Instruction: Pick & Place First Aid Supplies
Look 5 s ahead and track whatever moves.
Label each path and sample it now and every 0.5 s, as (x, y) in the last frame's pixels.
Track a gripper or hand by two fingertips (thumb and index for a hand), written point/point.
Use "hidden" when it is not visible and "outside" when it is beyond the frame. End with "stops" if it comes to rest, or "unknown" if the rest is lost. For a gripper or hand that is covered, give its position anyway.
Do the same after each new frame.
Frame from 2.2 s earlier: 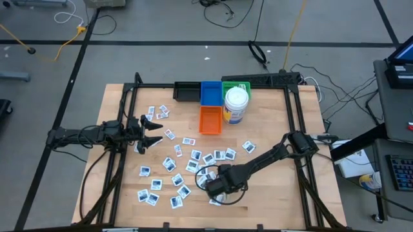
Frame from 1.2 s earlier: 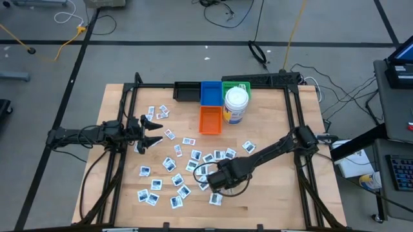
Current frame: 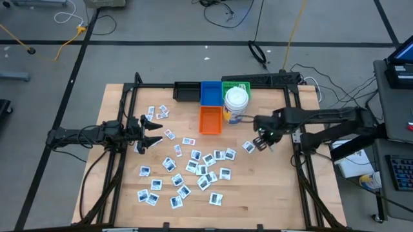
white packet with dark label: (270, 147) (275, 133) (271, 111) (266, 93) (255, 90) (245, 88) (242, 86) stops
human hand: outside outside outside (313, 207)/(333, 226) (295, 204)/(316, 227) (284, 204)/(306, 227) (293, 208)/(314, 228) (305, 212)/(325, 228) outside outside outside
robot's right gripper: (266, 142)/(266, 142) (273, 128)/(273, 128) (269, 106)/(269, 106) (267, 90)/(267, 90) (251, 87)/(251, 87) (241, 87)/(241, 87) (239, 86)/(245, 86) (257, 90)/(264, 89) (273, 112)/(280, 112) (278, 128)/(283, 125) (270, 144)/(271, 137)

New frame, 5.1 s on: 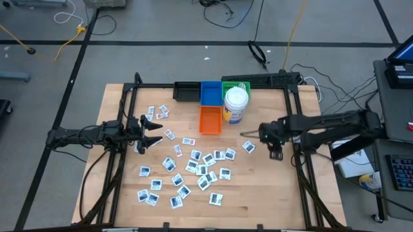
white packet with dark label: (248, 147) (248, 147) hidden hidden hidden (221, 149) (217, 144) (208, 137) (205, 130) (205, 132) (206, 136)
robot's left gripper: (163, 126)/(163, 137) (163, 126)/(163, 137) (163, 126)/(163, 137) (163, 126)/(163, 137) (163, 126)/(163, 137) (163, 126)/(163, 137) (162, 124)/(160, 134) (157, 118)/(155, 129) (168, 112)/(165, 127) (197, 116)/(194, 132) (209, 130)/(203, 146)
robot's right gripper: (269, 147)/(270, 141) (261, 153)/(261, 146) (247, 152)/(247, 146) (245, 150)/(245, 150) (241, 153)/(241, 153) (223, 149)/(223, 149) (218, 143)/(218, 143) (209, 138)/(209, 138) (207, 128)/(207, 128) (209, 134)/(209, 134) (209, 138)/(209, 138)

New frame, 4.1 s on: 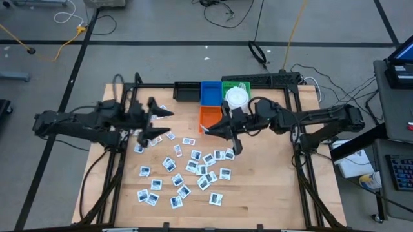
white packet with dark label: (205, 128) (206, 132) (207, 137) (206, 137) (192, 126) hidden hidden (159, 98) (168, 94) (178, 90) (182, 90)
robot's left gripper: (175, 112)/(172, 127) (201, 119)/(197, 135) (209, 131)/(204, 144) (206, 135)/(206, 135) (195, 123)/(195, 123) (174, 131)/(174, 131) (173, 115)/(173, 115) (162, 96)/(162, 96) (170, 91)/(170, 91) (184, 85)/(184, 85) (187, 88)/(187, 88)
robot's right gripper: (208, 129)/(208, 129) (209, 135)/(209, 135) (209, 138)/(209, 138) (208, 135)/(208, 134) (213, 135)/(211, 126) stops

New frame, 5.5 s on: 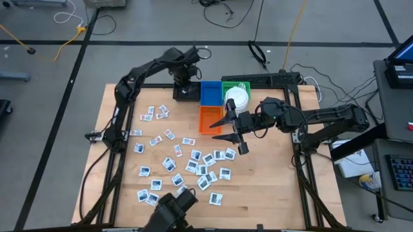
robot's left gripper: (184, 88)/(188, 92) (186, 98)/(189, 104) (190, 123)/(190, 130) (195, 147)/(194, 155) (192, 149)/(190, 157) (187, 148)/(185, 156) (185, 153)/(183, 161) stops
robot's right gripper: (215, 134)/(213, 124) (215, 134)/(213, 124) (215, 134)/(213, 125) (215, 134)/(213, 125) (216, 146)/(215, 139) (218, 158)/(218, 151) (229, 160)/(229, 154) (229, 155)/(229, 154) (228, 154)/(228, 154) (229, 154)/(229, 154) (225, 153)/(227, 149)

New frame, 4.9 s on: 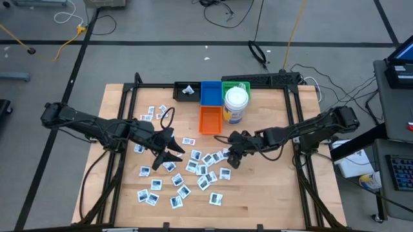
white packet with dark label: (228, 153) (228, 153) (227, 153) (227, 154) (228, 153) (218, 151) (210, 150) (209, 153) (209, 155) stops
robot's left gripper: (186, 152)/(183, 160) (186, 152)/(183, 160) (186, 152)/(183, 160) (185, 153)/(183, 160) (186, 152)/(184, 159) (187, 150)/(185, 158) (188, 147)/(186, 156) (198, 142)/(196, 152) (209, 148)/(206, 157) (210, 150)/(206, 159) (208, 155)/(208, 156)
robot's right gripper: (226, 153)/(228, 149) (229, 155)/(230, 149) (226, 157)/(227, 152) (228, 156)/(228, 156) (231, 155)/(231, 155) (218, 154)/(218, 154) (211, 154)/(211, 154) stops

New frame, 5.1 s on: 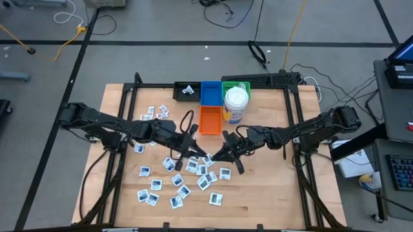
white packet with dark label: (209, 158) (200, 150) (180, 137) (166, 124) (164, 107) (177, 96) (185, 93) hidden (187, 93) stops
robot's left gripper: (208, 155)/(208, 156) (202, 153)/(202, 153) (182, 144)/(182, 144) (168, 115)/(168, 115) (167, 97)/(167, 97) (183, 87)/(183, 87) (183, 88)/(187, 90) (183, 100)/(185, 104) (180, 131)/(181, 135) (185, 148)/(185, 153) (197, 160)/(196, 166)
robot's right gripper: (211, 157)/(211, 157) (211, 157)/(210, 152) (212, 158)/(210, 153) (211, 153)/(209, 148) (210, 150)/(209, 145) (211, 151)/(210, 147) (211, 151)/(210, 147) (211, 151)/(210, 147) (212, 155)/(210, 150) (215, 165)/(213, 160) (218, 167)/(218, 163)

